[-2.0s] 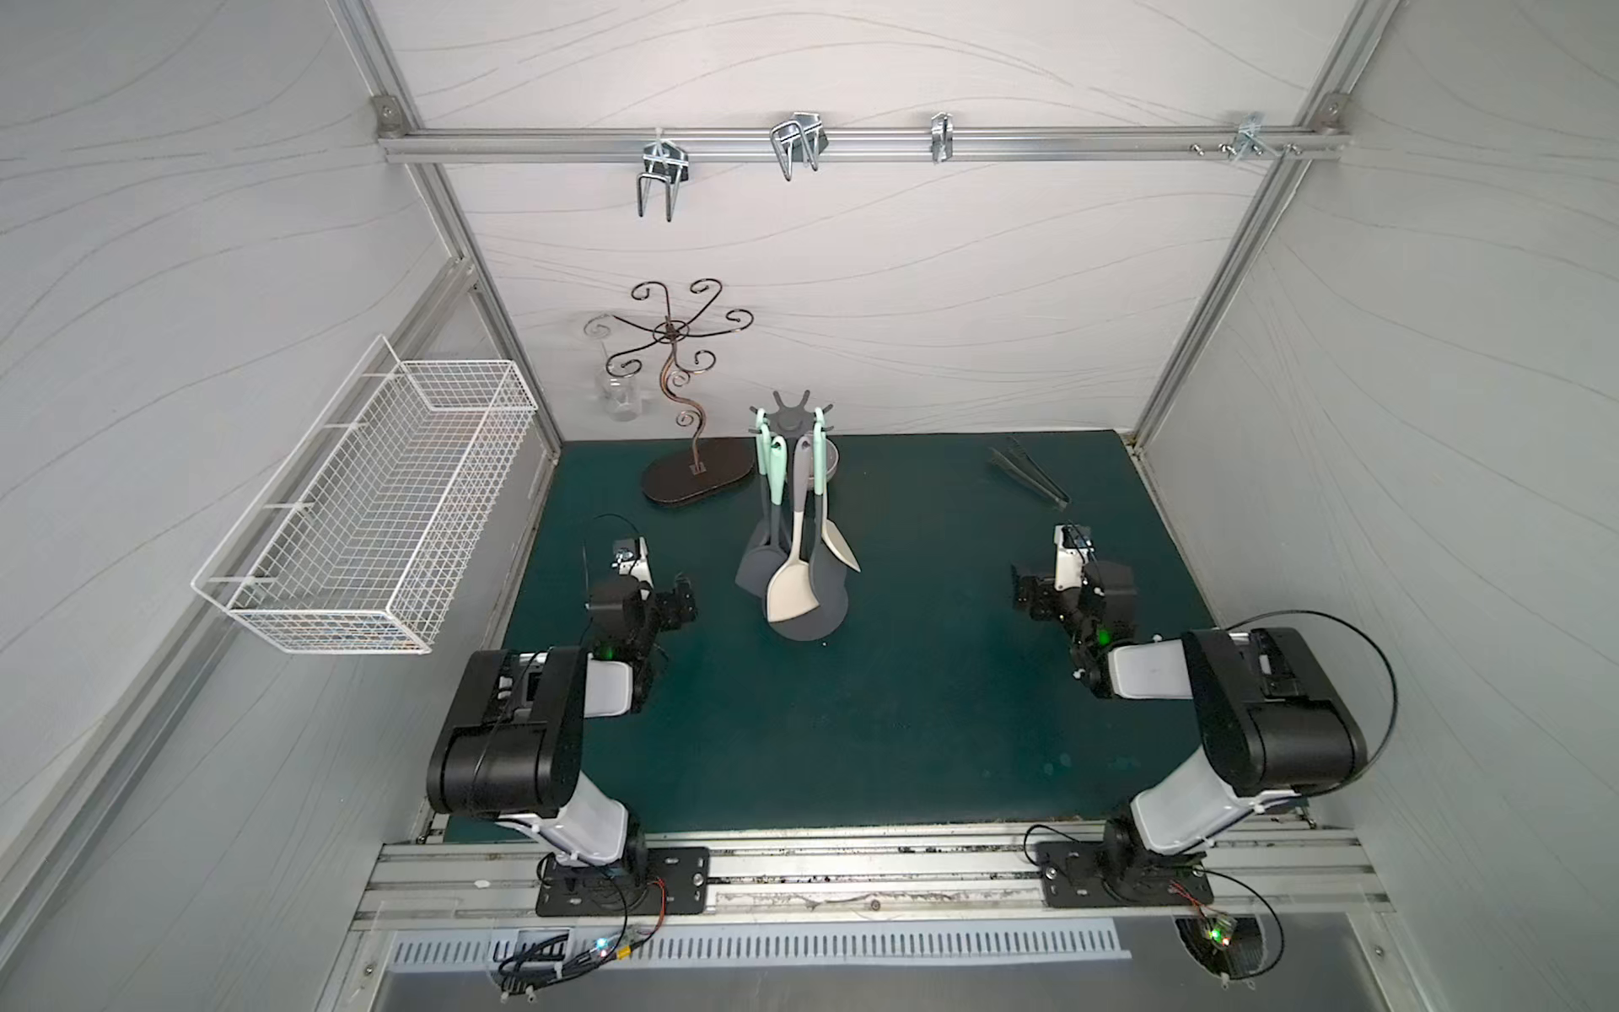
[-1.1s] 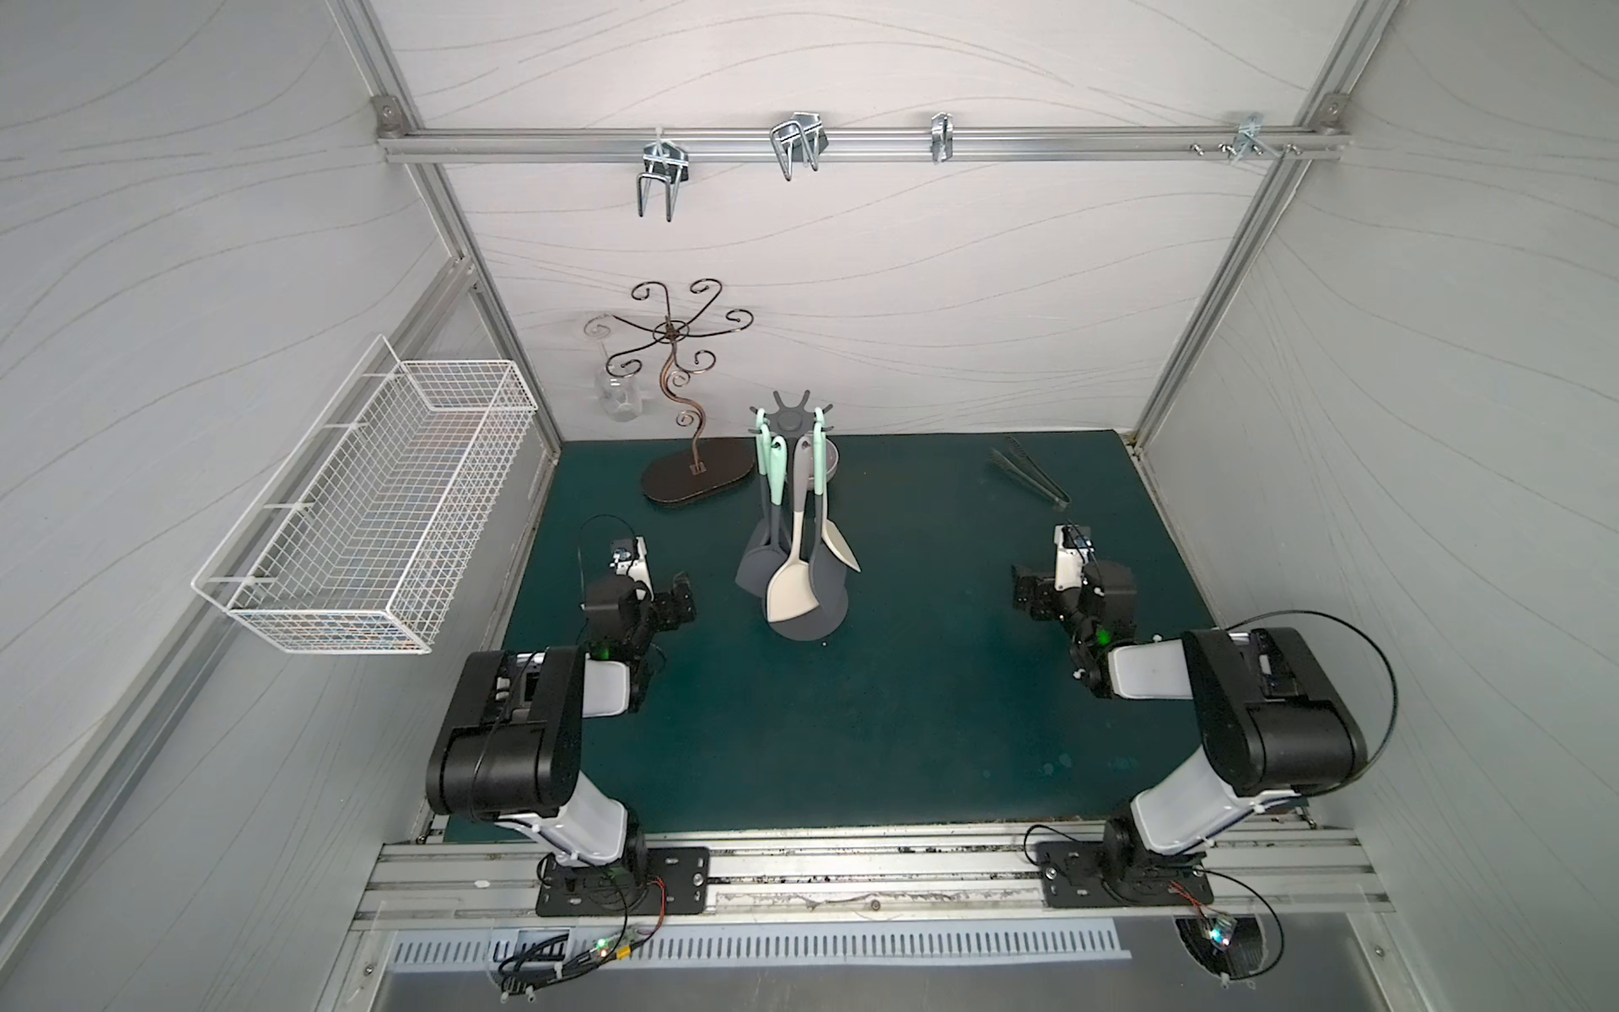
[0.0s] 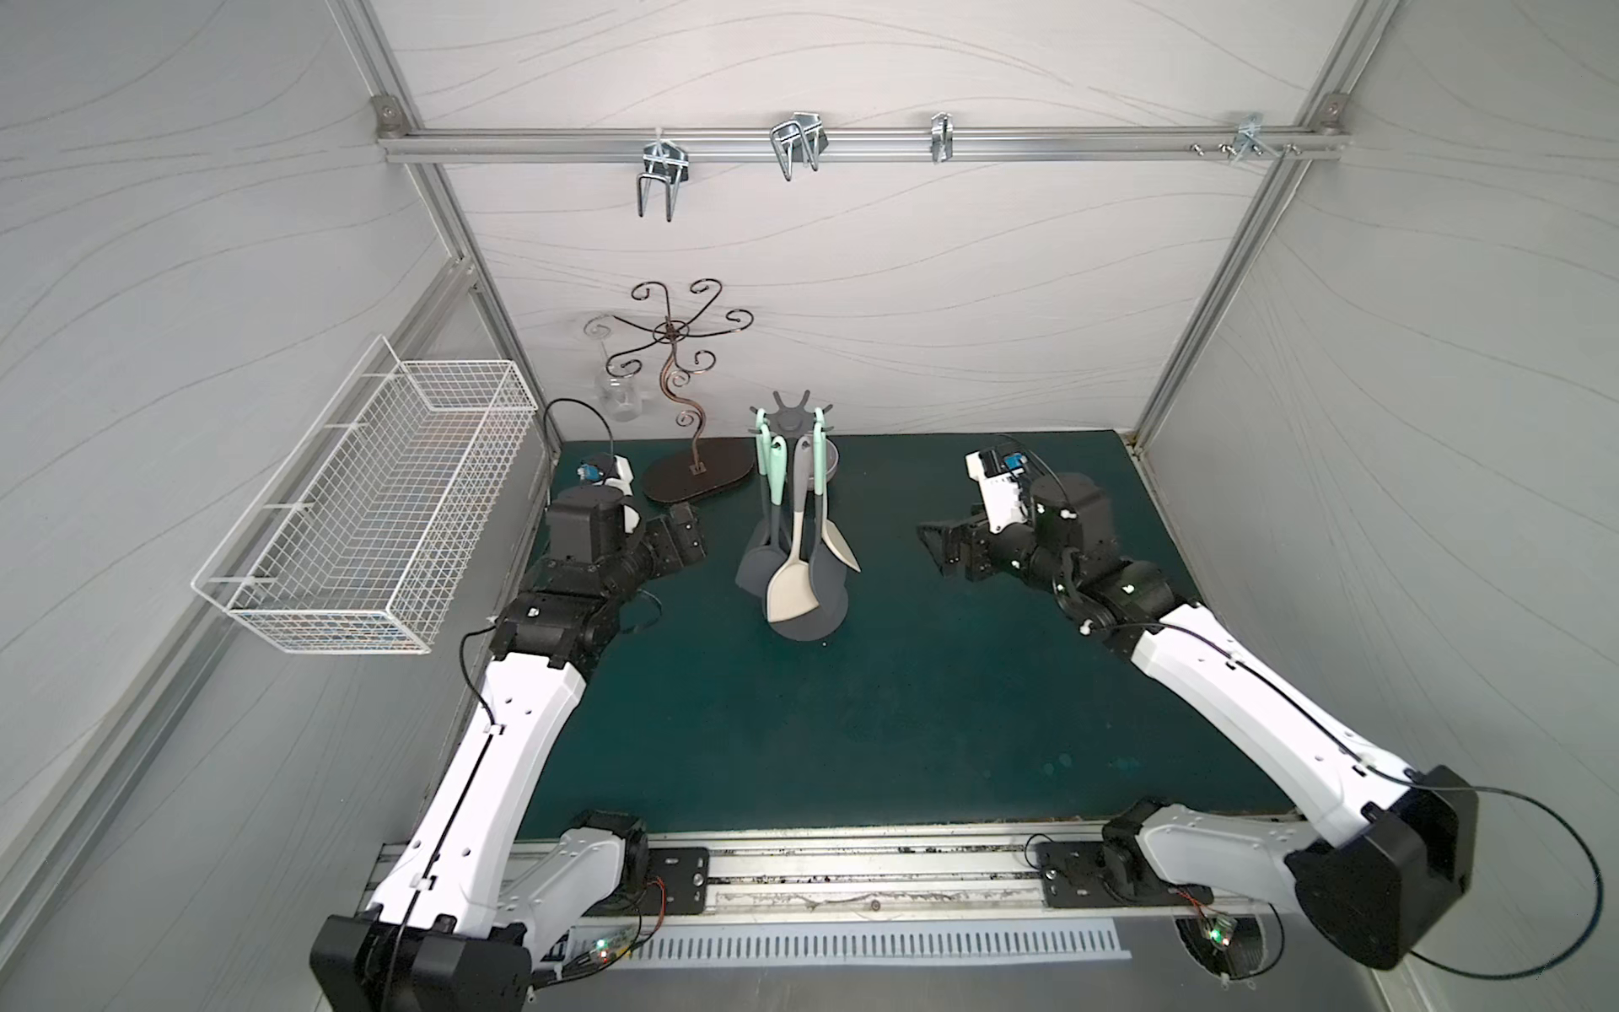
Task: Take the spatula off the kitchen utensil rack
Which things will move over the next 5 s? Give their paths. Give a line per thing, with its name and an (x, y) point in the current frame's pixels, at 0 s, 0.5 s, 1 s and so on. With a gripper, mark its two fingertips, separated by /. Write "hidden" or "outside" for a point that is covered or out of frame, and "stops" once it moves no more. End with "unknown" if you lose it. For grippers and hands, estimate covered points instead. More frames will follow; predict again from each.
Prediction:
grey turner with mint handle: (822, 524) (822, 524) (822, 524) (821, 524) (818, 524) (837, 531) (860, 539) (883, 547) (903, 549) (911, 542) (881, 534)
robot's left gripper: (641, 532)/(704, 516) (706, 565)/(747, 562) (704, 555)/(743, 556) (695, 562)/(738, 565) (692, 572)/(737, 574) stops
robot's right gripper: (917, 529)/(967, 509) (860, 526)/(879, 514) (817, 518)/(835, 507) (809, 513)/(823, 505) (807, 515)/(812, 512) (826, 520)/(830, 516) (846, 525)/(850, 521) (861, 525)/(865, 522) (880, 524)/(885, 520) (891, 516)/(895, 512) (862, 506)/(867, 503)

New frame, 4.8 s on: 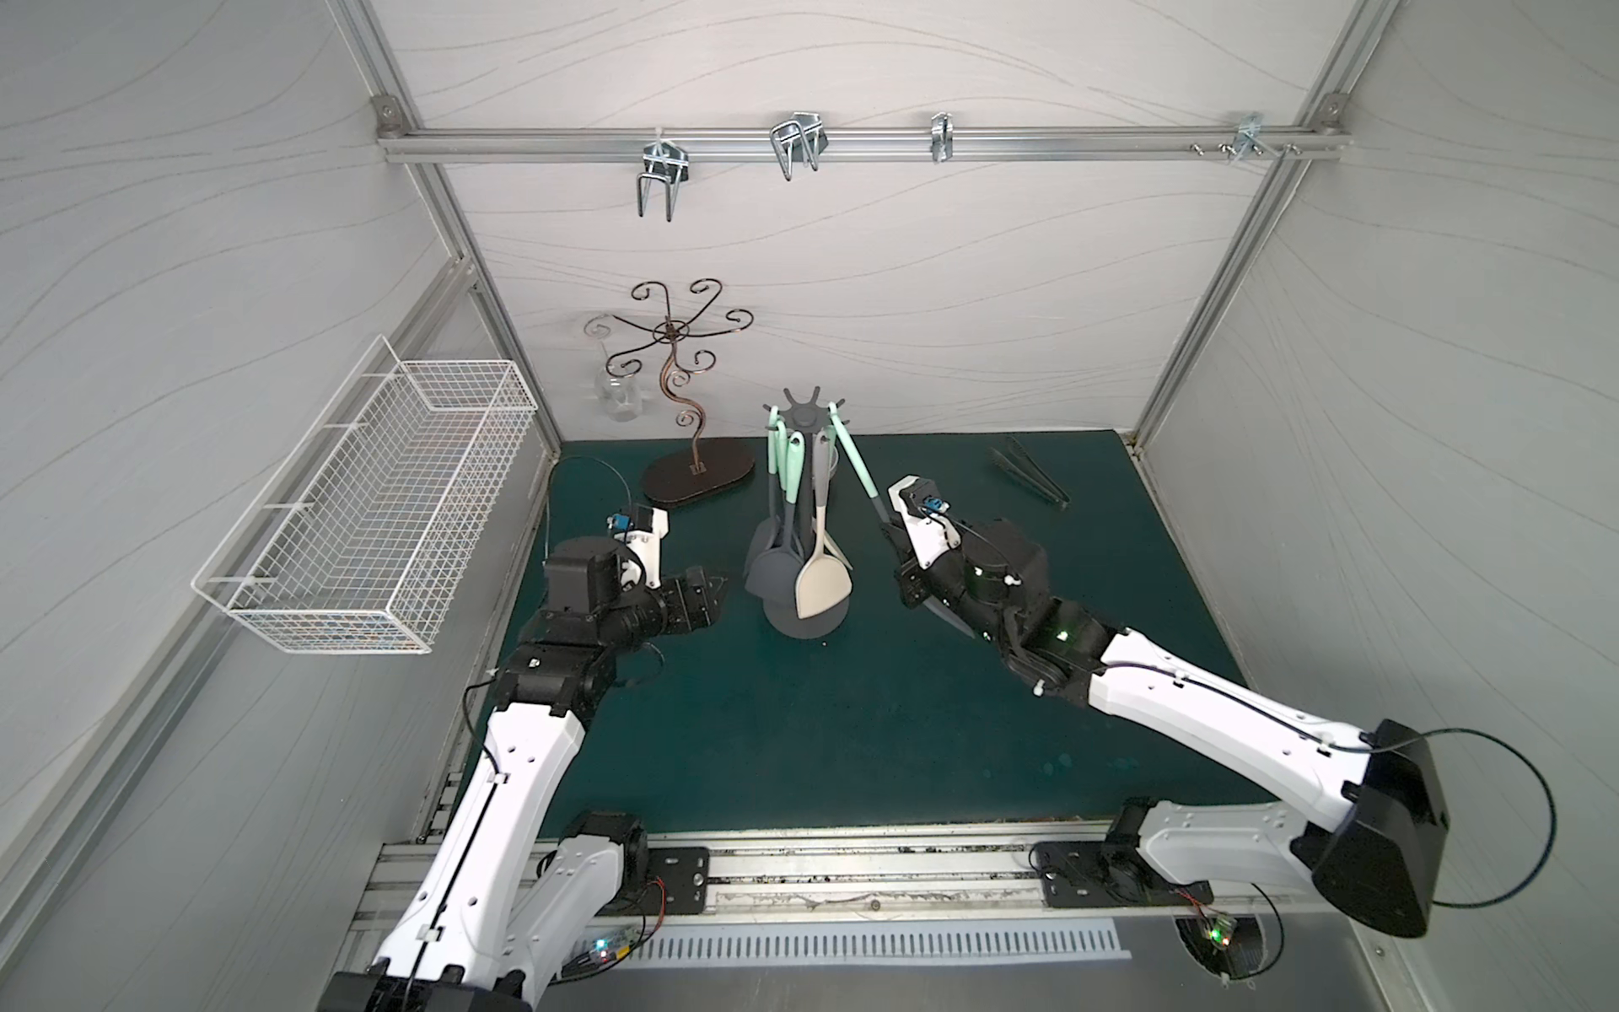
cream spatula with grey handle: (822, 544) (820, 519) (818, 508) stops
grey turner with mint handle: (908, 546) (850, 519) (835, 504) (832, 501) (830, 501) (826, 497) (830, 496) stops
robot's left gripper: (687, 576)/(731, 574) (687, 576)/(731, 574) (691, 554)/(731, 551) (729, 428)/(762, 431) (745, 421)/(774, 424) (759, 425)/(781, 426) (753, 428)/(773, 431) (739, 427)/(761, 431) (775, 523)/(792, 527) (799, 504)/(817, 506) (805, 487)/(812, 487)
robot's right gripper: (884, 520)/(889, 517) (839, 519)/(862, 501) (858, 477)/(881, 462) (868, 411)/(881, 401) (818, 425)/(828, 413) (810, 431)/(817, 423) (823, 448)/(838, 436) (835, 469)/(843, 463) (860, 452)/(876, 445) (836, 382)/(861, 370) (812, 369)/(836, 354)

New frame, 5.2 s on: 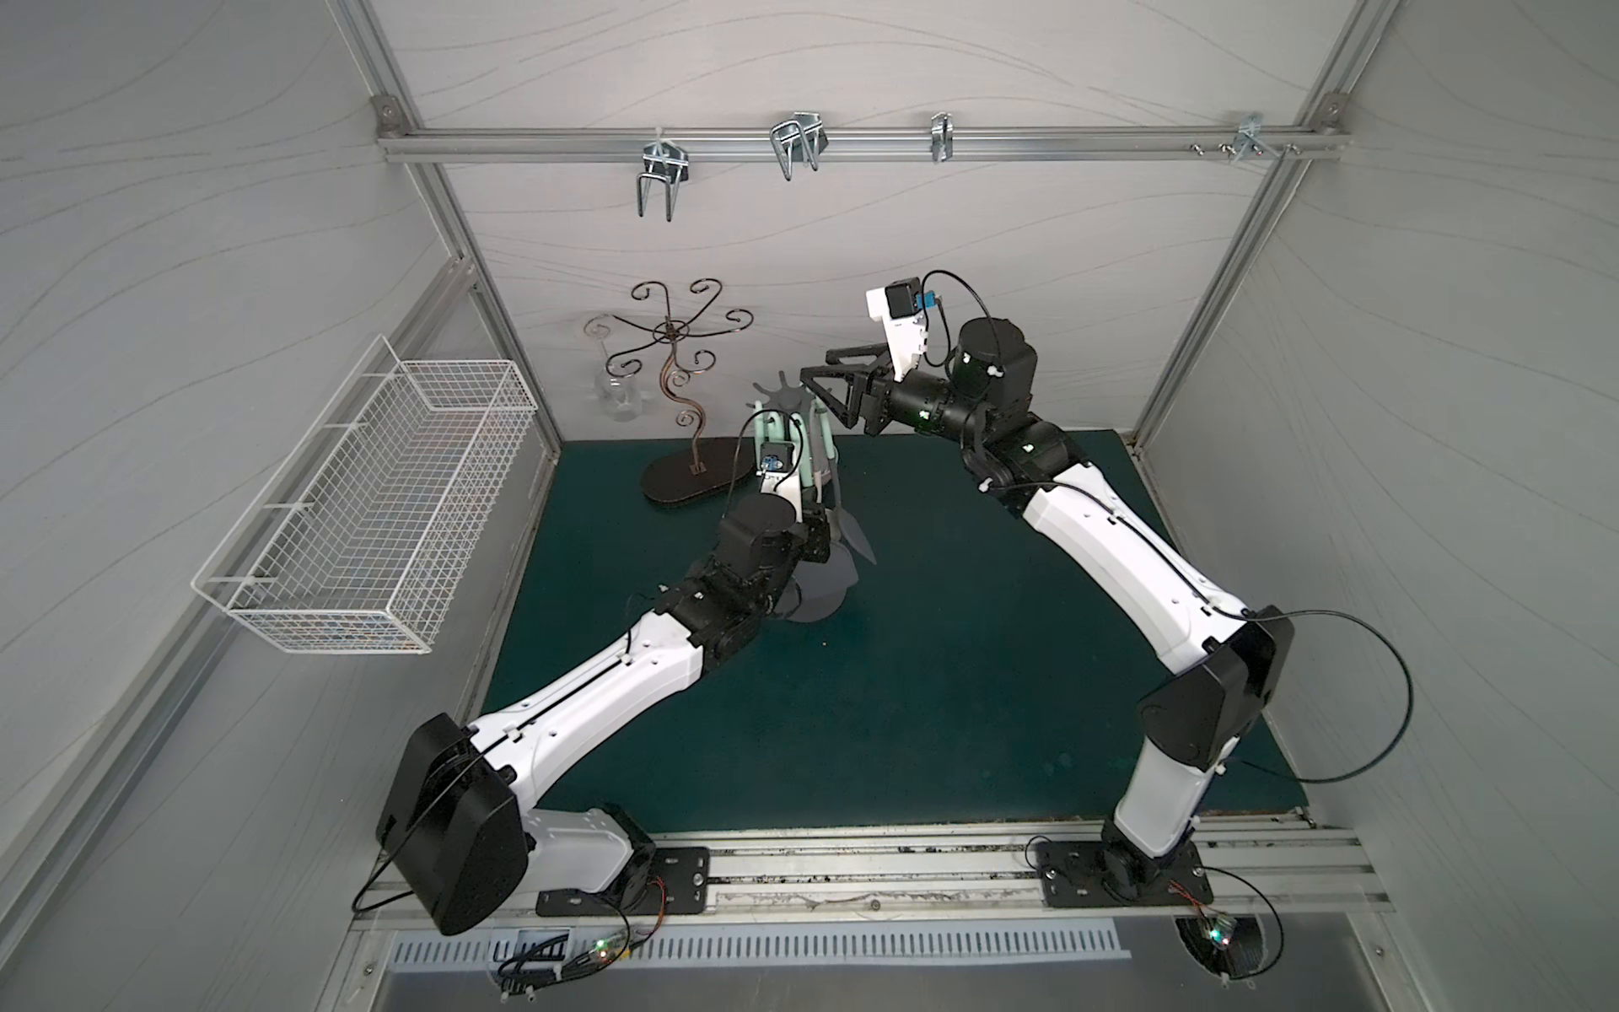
grey spatula with mint handle: (802, 529) (802, 557) (804, 567) (761, 590) (736, 657) (792, 745) (903, 697) (928, 669) (914, 668) stops
robot's left gripper: (808, 487)/(813, 487) (804, 508)/(809, 509) (808, 520)/(812, 521) (775, 522)/(780, 523) (726, 598)/(730, 597) (788, 681)/(792, 681) (928, 609)/(932, 609) (926, 604)/(930, 604) (912, 610)/(916, 610) (892, 615)/(905, 615) (898, 601)/(916, 601)
robot's right gripper: (803, 373)/(827, 356) (800, 396)/(821, 380) (797, 398)/(818, 383) (793, 399)/(821, 378) (825, 402)/(856, 377) (943, 516)/(979, 501) (1018, 583)/(1061, 586) (1008, 615)/(1048, 619) (987, 630)/(1022, 636) (982, 625)/(1015, 631) (983, 609)/(1017, 614)

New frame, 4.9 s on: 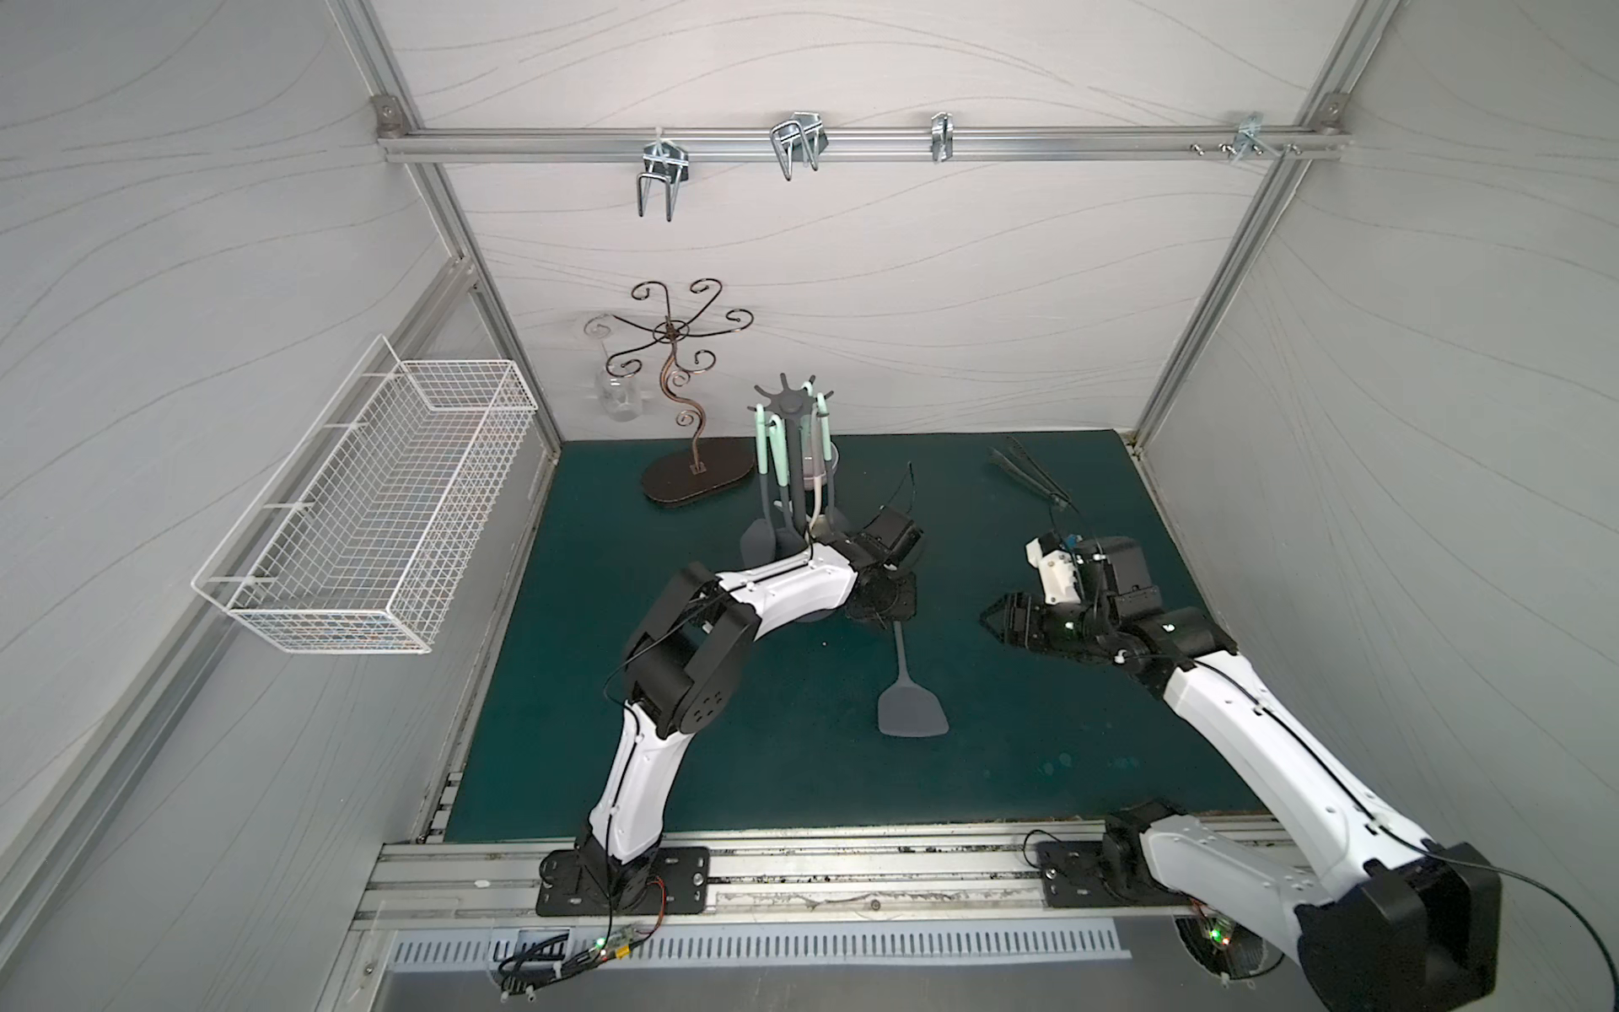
grey spatula with mint handle: (787, 519) (787, 519) (787, 519) (787, 519) (787, 519) (790, 519) (798, 519) (810, 521) (800, 527) (782, 541) (770, 551)
robot's left gripper: (894, 608)/(912, 607) (879, 556)/(897, 561) (745, 520)/(762, 521) (763, 478)/(775, 480) (775, 471)/(787, 473) (777, 478)/(797, 482) (789, 475)/(808, 480) (796, 479)/(802, 481) (792, 490)/(797, 492) (779, 503)/(785, 505) (772, 500)/(777, 502)
robot's right gripper: (982, 616)/(1016, 622) (981, 514)/(1014, 518) (835, 437)/(869, 429) (816, 415)/(850, 404) (862, 427)/(900, 416) (868, 465)/(905, 455) (877, 477)/(914, 468) (882, 487)/(918, 479) (894, 493)/(930, 486) stops

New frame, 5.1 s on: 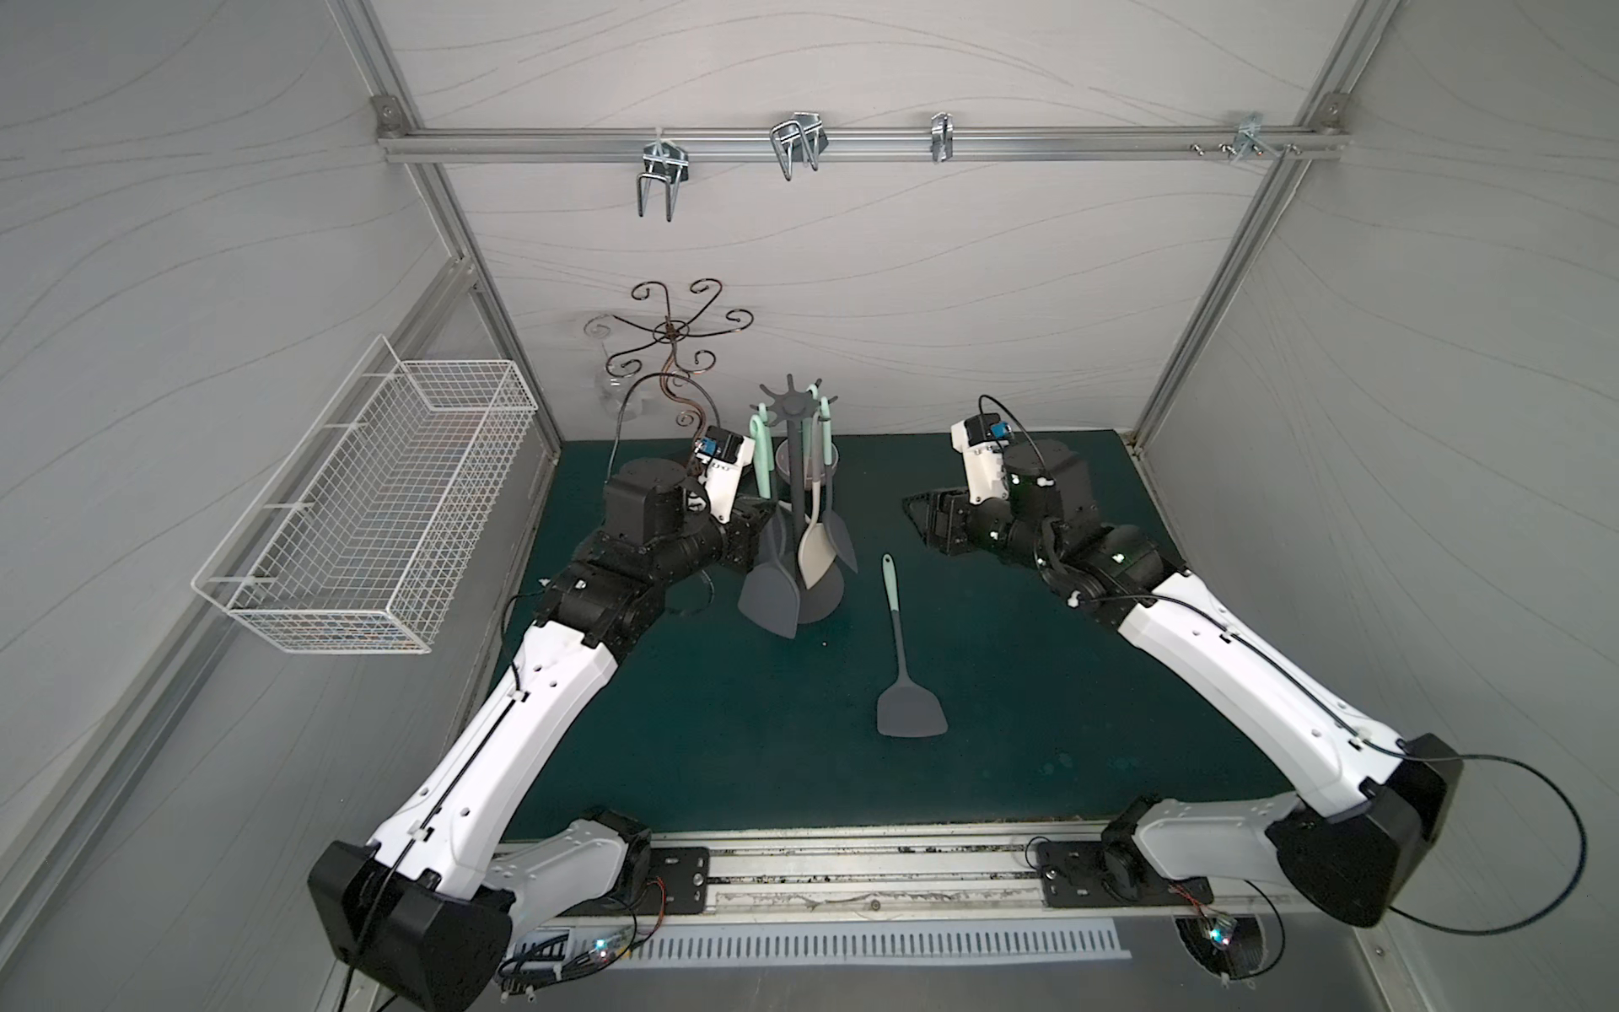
grey spatula with mint handle: (769, 552) (783, 607) (850, 663) (928, 625) (974, 620) (971, 648) (982, 652) (989, 649) (977, 653) (964, 648) (959, 643)
robot's left gripper: (769, 501)/(775, 504) (766, 537)/(771, 540) (862, 613)/(868, 616) (934, 562)/(942, 564) (978, 563)/(985, 563) (972, 582)/(978, 582) (980, 586)/(986, 586) (982, 583)/(988, 583) (967, 593)/(973, 593) (953, 592)/(958, 591) (948, 594)/(953, 593)
robot's right gripper: (907, 501)/(942, 496) (961, 555)/(998, 550) (1001, 606)/(1041, 601) (1032, 631)/(1075, 627) (1065, 635)/(1114, 633) (1074, 638)/(1126, 636) (1066, 644)/(1117, 641) (1063, 643)/(1114, 639) (1063, 643)/(1113, 639) (1050, 648)/(1098, 644) (1046, 642)/(1094, 637)

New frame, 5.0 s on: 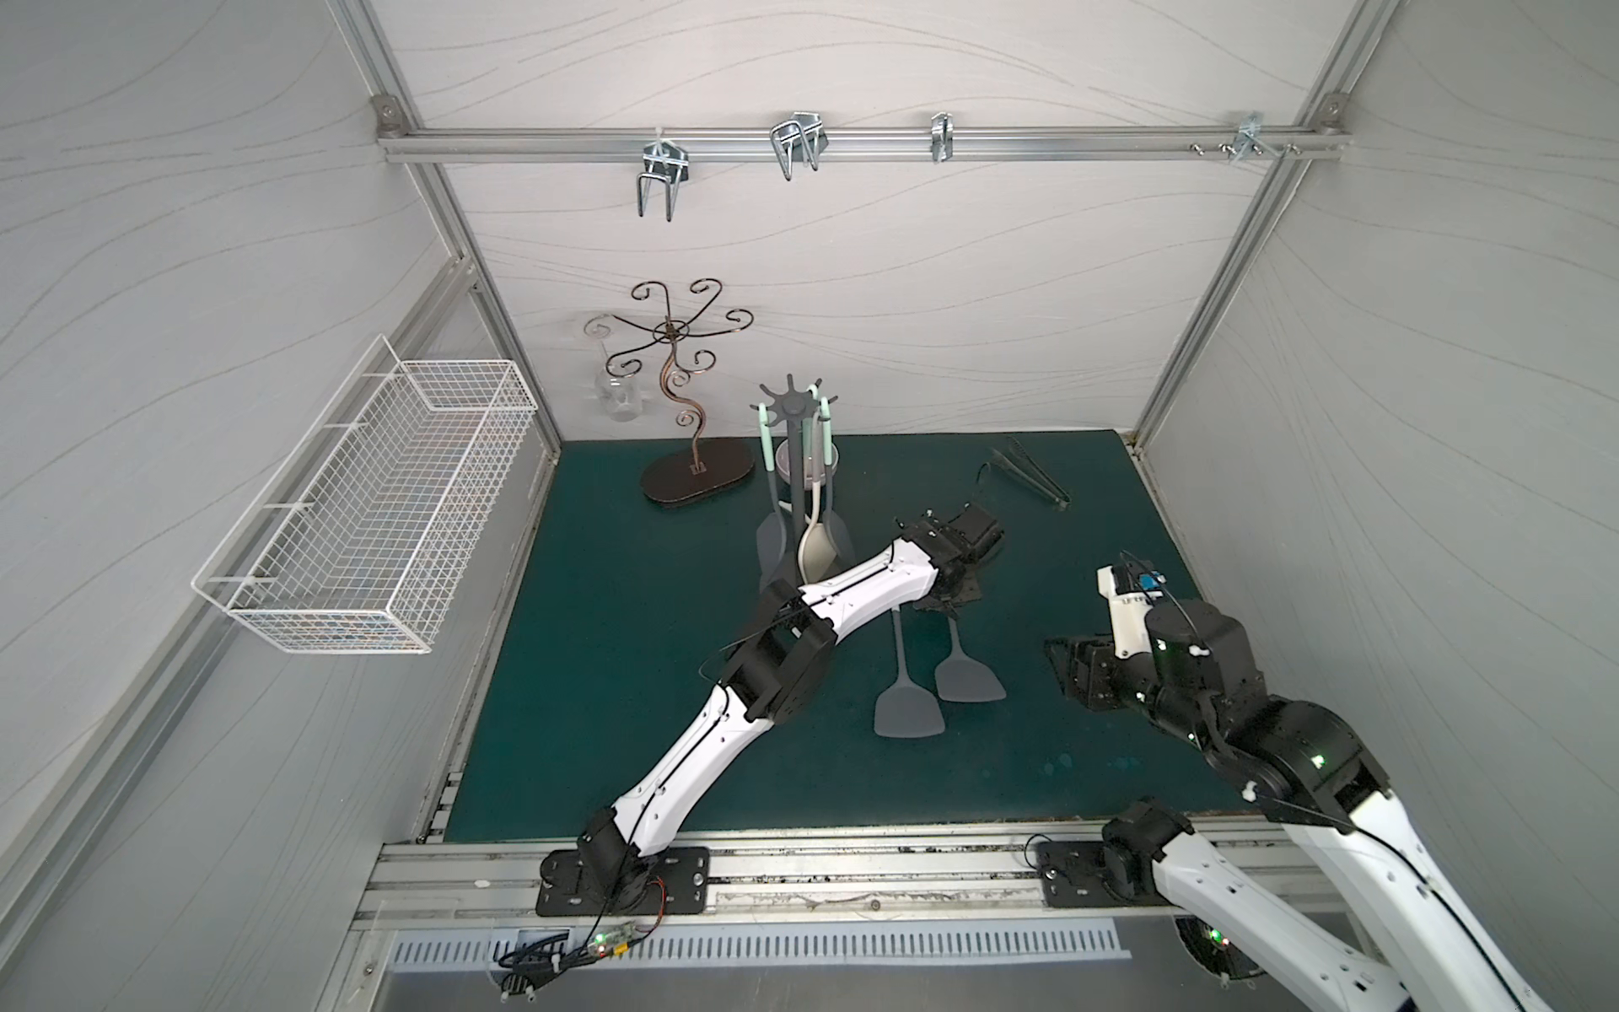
robot's left gripper: (948, 594)/(953, 593) (946, 595)/(951, 594) (932, 601)/(953, 596) (937, 559)/(962, 556) (757, 517)/(784, 514) (719, 531)/(752, 533) (739, 496)/(762, 507) (750, 473)/(763, 486) (761, 450)/(769, 462) (770, 457)/(774, 465) (770, 463)/(772, 467)
robot's right gripper: (1046, 641)/(1094, 637) (1046, 641)/(1094, 636) (1047, 638)/(1095, 634) (1050, 609)/(1099, 606) (946, 588)/(986, 580) (874, 538)/(916, 528) (843, 465)/(885, 453) (852, 450)/(894, 437) stops

